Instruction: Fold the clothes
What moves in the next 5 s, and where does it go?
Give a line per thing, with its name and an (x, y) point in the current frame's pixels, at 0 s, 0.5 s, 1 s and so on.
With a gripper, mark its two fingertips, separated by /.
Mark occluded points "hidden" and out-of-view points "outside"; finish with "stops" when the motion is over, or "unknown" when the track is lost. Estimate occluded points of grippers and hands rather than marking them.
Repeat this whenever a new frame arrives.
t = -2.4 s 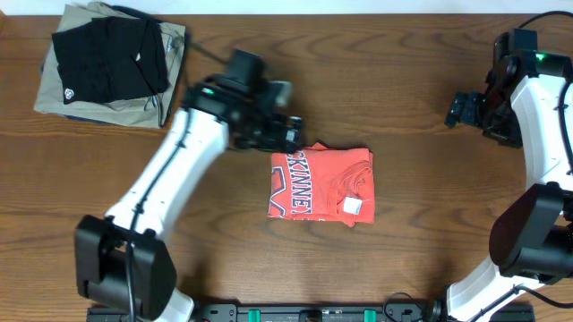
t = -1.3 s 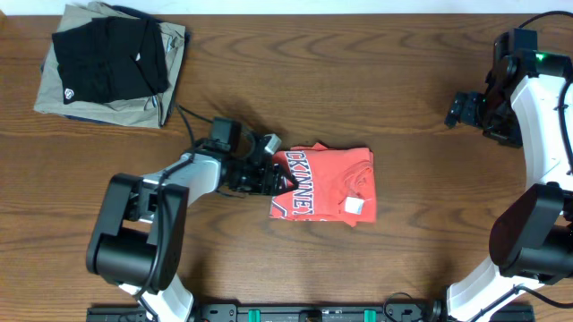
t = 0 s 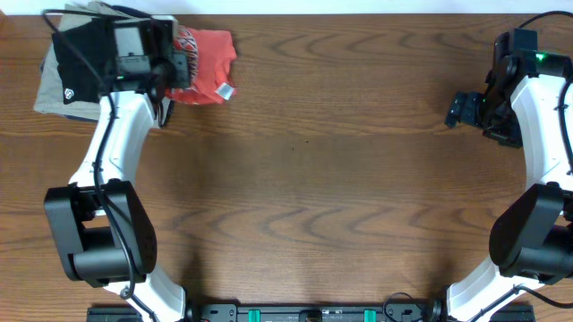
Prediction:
folded red T-shirt: (191, 65) (159, 56) (130, 48) (113, 45) (110, 49) (108, 53) (104, 55) stops
robot's left gripper: (171, 58)/(172, 58) (148, 44)/(149, 44) (101, 30)/(102, 30) (61, 44)/(65, 42) (30, 46)/(54, 33) (39, 15)/(39, 15) (58, 42)/(61, 40) (42, 43)/(84, 17) (143, 202)/(186, 185) (150, 230)/(195, 214) (165, 179)/(212, 187)

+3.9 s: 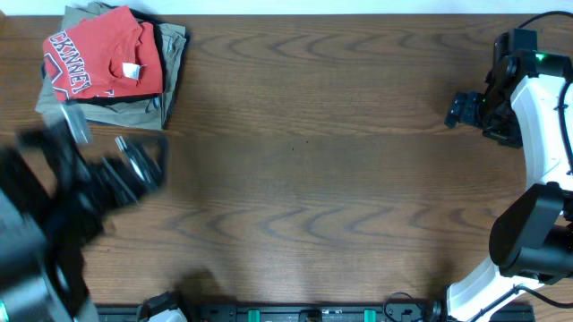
robot's left gripper: (123, 160)/(166, 144) (151, 230)/(195, 213) (159, 200)/(204, 197) (162, 174)/(209, 181) (150, 171)/(197, 174) (157, 182)/(201, 180) stops
robot's right gripper: (452, 126)/(498, 142) (452, 126)/(498, 142) (452, 126)/(498, 142) (452, 126)/(498, 142) (452, 126)/(498, 142) (452, 126)/(498, 142) (452, 126)/(498, 142) (452, 126)/(498, 142) (452, 126)/(498, 142) (463, 112)/(512, 130) (466, 98)/(527, 113)

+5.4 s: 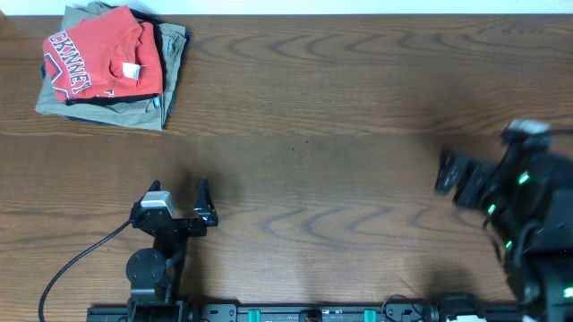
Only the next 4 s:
robot's right gripper: (440, 157)/(493, 169) (420, 179)/(466, 181) (408, 178)/(451, 173) (405, 182)/(448, 178) stops

